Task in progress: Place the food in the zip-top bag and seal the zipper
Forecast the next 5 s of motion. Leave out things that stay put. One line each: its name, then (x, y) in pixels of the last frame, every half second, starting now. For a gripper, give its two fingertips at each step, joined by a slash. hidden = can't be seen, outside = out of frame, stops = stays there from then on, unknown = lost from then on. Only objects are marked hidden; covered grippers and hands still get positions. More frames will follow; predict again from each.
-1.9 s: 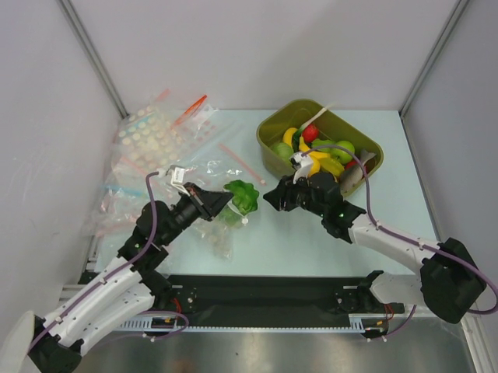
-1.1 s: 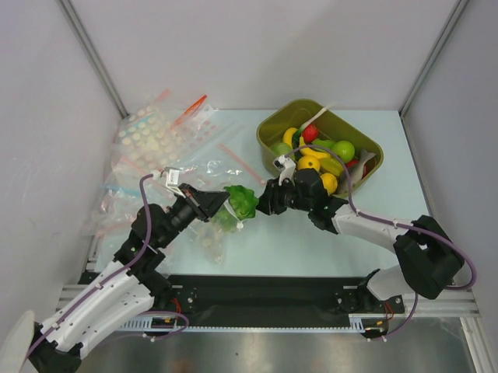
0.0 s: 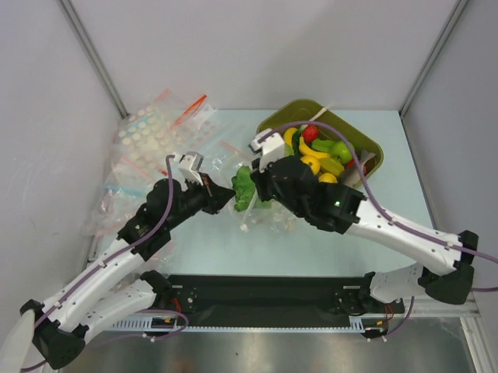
clear dotted zip-top bag: (260, 202) (250, 195) (252, 198) (233, 206) (227, 219) stops
green toy lettuce: (248, 190) (251, 188) (259, 200) (234, 207) (228, 219) (229, 218) (230, 218) (230, 218) (230, 219) (231, 219) (234, 220)
yellow-orange round fruit: (309, 166) (309, 166) (309, 166) (309, 166) (309, 166) (310, 167) (313, 169) (313, 170) (301, 169) (284, 170) (253, 194)
robot's left gripper: (234, 191)/(234, 191) (224, 191)/(224, 191) (227, 193)/(227, 193) (216, 188)/(216, 188) (225, 188)/(225, 188) (224, 189)/(224, 189) (224, 191)/(224, 191) (224, 191)/(224, 191) (225, 191)/(225, 191) (225, 190)/(225, 190) (230, 193)/(230, 193)
robot's right gripper: (254, 174)/(254, 174) (282, 171)/(282, 171) (281, 186)/(281, 186) (256, 194)/(258, 193) (270, 180)/(283, 175) (298, 148)/(326, 150) (302, 170)/(326, 173) (302, 172)/(321, 175) (305, 152)/(324, 155) (261, 181)/(277, 170) (230, 213)/(242, 195)

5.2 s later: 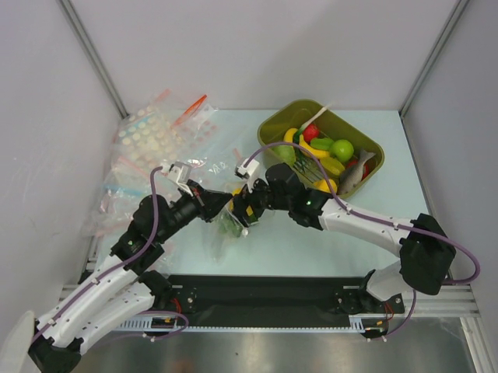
green toy lettuce: (236, 220) (235, 221) (234, 221) (232, 221) (224, 218) stops
yellow-orange round fruit: (243, 202) (244, 210) (247, 215) (252, 218) (240, 222) stops
robot's left gripper: (231, 194)/(231, 194) (232, 194)/(232, 194) (228, 192)/(228, 192) (226, 192)/(226, 192) (213, 189)/(213, 189) (215, 190)/(215, 190) (216, 191)/(216, 191) stops
robot's right gripper: (228, 215)/(240, 197) (225, 217)/(239, 197) (225, 214)/(241, 192) (237, 200)/(252, 183) (266, 176)/(288, 167) (311, 162)/(338, 165) (313, 174)/(337, 179) (308, 172)/(328, 176) (314, 164)/(317, 165) (321, 151)/(346, 159) (334, 167)/(358, 177)

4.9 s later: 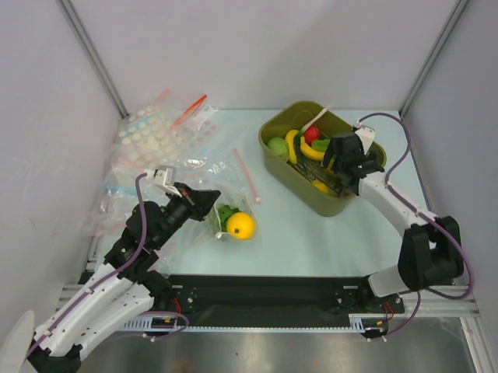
clear dotted zip-top bag: (226, 218) (226, 218) (226, 218) (227, 218) (233, 220) (243, 222) (257, 222) (258, 223) (251, 231) (252, 229) (247, 227)
green toy lettuce: (226, 218) (226, 218) (226, 218) (228, 220) (235, 223) (246, 225) (263, 222) (261, 223) (252, 232) (252, 231) (245, 232)
yellow-orange round fruit: (241, 225) (241, 225) (241, 225) (243, 227) (248, 232) (256, 239) (268, 240) (270, 240) (263, 249) (267, 244) (265, 242)
gray toy fish: hidden hidden (340, 174) (332, 173) (316, 178) (300, 189) (296, 194) (278, 205) (265, 214) (266, 214) (260, 218)
robot's left gripper: (219, 191)/(219, 191) (219, 191)/(219, 191) (219, 191)/(219, 191) (221, 191)/(221, 191) (232, 195)/(232, 195) (243, 198)/(243, 198) (265, 197)/(265, 197) (261, 195)/(261, 195) (252, 202)/(252, 202) (252, 204)/(252, 204) (245, 202)/(245, 202)
robot's right gripper: (332, 161)/(357, 171) (333, 176)/(352, 185) (332, 167)/(338, 170) (323, 157)/(329, 157) (298, 168)/(302, 165) (281, 184)/(285, 178) (279, 184)/(283, 179) (259, 198)/(263, 193) (248, 204)/(253, 200) (256, 198)/(260, 196) (242, 208)/(257, 204)

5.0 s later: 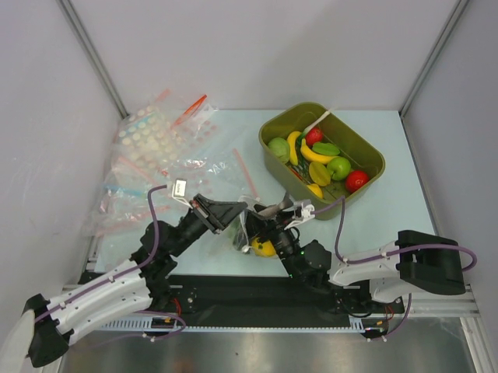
clear dotted zip-top bag: (247, 228) (247, 220) (241, 222) (237, 219) (235, 217) (235, 217) (234, 217) (232, 217) (229, 218) (233, 219) (235, 218)
green toy lettuce: (245, 232) (244, 225) (236, 225) (233, 220) (232, 217) (232, 217) (232, 216) (230, 214) (227, 212) (234, 210) (235, 209)
yellow-orange round fruit: (265, 242) (263, 232) (252, 237) (249, 233) (247, 231) (247, 232) (245, 233) (241, 232) (229, 236) (234, 238) (237, 236)
gray toy fish: (261, 218) (254, 214) (244, 220) (244, 214) (243, 212) (242, 213) (242, 214) (240, 214) (234, 218) (236, 221) (239, 222)
robot's left gripper: (246, 202)/(246, 202) (238, 197)/(238, 197) (235, 200)/(235, 200) (230, 194)/(230, 194) (227, 189)/(228, 189) (230, 189)/(230, 189) (229, 189)/(229, 189) (233, 189)/(233, 189) (237, 192)/(237, 192) (236, 191)/(236, 191) (234, 189)/(234, 189)
robot's right gripper: (243, 208)/(255, 204) (242, 199)/(259, 196) (255, 193)/(272, 193) (261, 183)/(280, 184) (268, 179)/(284, 179) (262, 189)/(273, 188) (268, 194)/(268, 194) (264, 190)/(264, 190) (242, 212)/(242, 212) (240, 208)/(248, 202) (250, 218)/(262, 198)

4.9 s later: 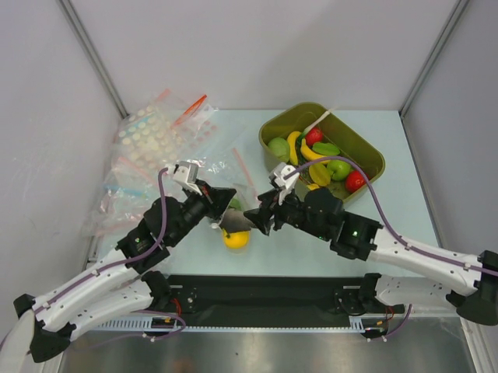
clear dotted zip-top bag: (233, 218) (240, 218) (247, 220) (248, 221) (247, 222) (245, 224) (241, 227) (233, 224) (236, 220) (240, 216) (241, 209)
green toy lettuce: (233, 209) (238, 211) (246, 214) (247, 216) (247, 216) (245, 218) (242, 224) (234, 221) (237, 218) (241, 214) (243, 209)
yellow-orange round fruit: (236, 235) (241, 239) (251, 240) (254, 241) (253, 243) (248, 246) (243, 246) (230, 239) (232, 232) (238, 228) (240, 221)
gray toy fish: (237, 221) (244, 224) (253, 226) (255, 227) (255, 228) (251, 229) (243, 225) (238, 216) (241, 207) (245, 200) (246, 194)
robot's left gripper: (235, 189)/(235, 189) (234, 189)/(234, 189) (244, 196)/(244, 196) (248, 199)/(248, 199) (247, 198)/(247, 198) (246, 197)/(246, 197) (251, 199)/(251, 199) (254, 202)/(254, 202) (251, 199)/(252, 199) (236, 187)/(255, 198) (222, 191)/(248, 203)
robot's right gripper: (245, 212)/(258, 197) (255, 247)/(258, 224) (252, 241)/(254, 224) (256, 234)/(258, 219) (265, 236)/(266, 222) (268, 229)/(268, 229) (263, 229)/(263, 229) (251, 221)/(251, 221) (259, 208)/(260, 208) (260, 207)/(260, 207) (261, 202)/(261, 202)

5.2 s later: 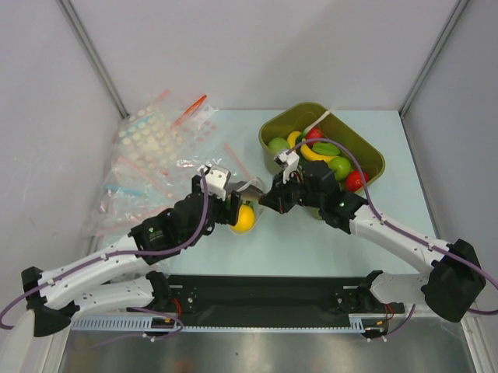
clear dotted zip-top bag: (241, 206) (240, 206) (245, 207) (251, 210) (247, 212) (243, 214) (228, 218) (222, 220) (221, 219) (217, 218) (213, 215)
green toy lettuce: (244, 207) (244, 207) (244, 206) hidden hidden hidden (233, 223) (232, 221) (230, 217) (226, 215) (222, 217)
yellow-orange round fruit: (241, 218) (241, 218) (246, 220) (255, 222) (256, 222) (257, 221) (255, 222) (255, 215) (251, 210) (247, 208) (243, 215)
gray toy fish: (246, 191) (246, 191) (246, 191) hidden hidden hidden (209, 226) (208, 226) (206, 226) (202, 224) (196, 222)
robot's left gripper: (218, 190)/(241, 200) (223, 194)/(230, 197) (225, 194)/(225, 194) (232, 192)/(232, 192) (240, 195)/(240, 195) (242, 199)/(242, 199) (240, 200)/(240, 200) (224, 191)/(224, 191) (218, 191)/(218, 191) (211, 189)/(211, 189) (209, 189)/(209, 189)
robot's right gripper: (261, 200)/(261, 200) (261, 199)/(261, 199) (259, 201)/(259, 201) (251, 208)/(251, 208) (244, 210)/(244, 209) (232, 216)/(234, 215) (230, 214)/(241, 208) (241, 206)/(254, 199) (256, 198)/(268, 194) (264, 198)/(271, 196) (257, 210)/(264, 207)

